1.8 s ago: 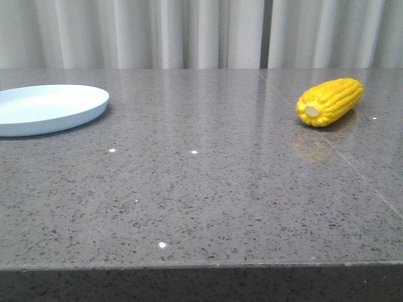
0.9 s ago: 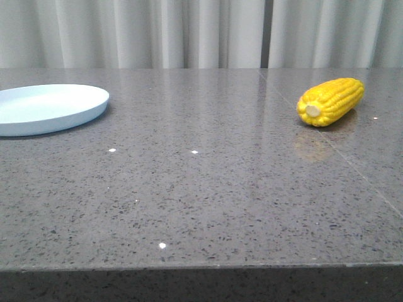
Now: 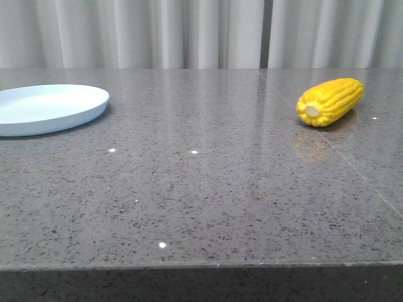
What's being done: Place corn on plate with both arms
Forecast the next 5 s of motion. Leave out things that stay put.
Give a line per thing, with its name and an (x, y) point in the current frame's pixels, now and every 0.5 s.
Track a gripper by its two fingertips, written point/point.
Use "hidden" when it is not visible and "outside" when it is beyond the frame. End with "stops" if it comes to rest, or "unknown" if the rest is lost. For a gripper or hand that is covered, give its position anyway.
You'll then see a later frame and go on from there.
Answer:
light blue plate: (38, 109) (38, 109) (38, 109) (38, 109) (38, 109) (39, 109) (80, 85) (160, 85) (198, 101) (200, 107) (201, 112)
robot's left gripper: outside outside outside outside outside outside (5, 67)/(6, 67) (125, 55)/(125, 54) (141, 95)/(142, 94) (116, 58)/(137, 52) outside

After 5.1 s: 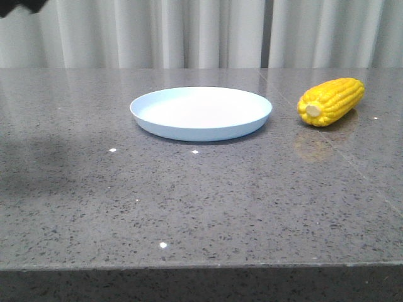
yellow corn cob: (330, 102) (330, 102) (330, 102) (330, 101) (308, 90) (252, 64) (211, 73) (200, 100) (196, 102) stops
robot's right gripper: outside (376, 41)/outside (332, 62)/(382, 69) (312, 88)/(356, 100) (319, 97)/(347, 104) (265, 31)/(293, 39) (185, 74)/(213, 80) (184, 61)/(218, 69) outside outside outside

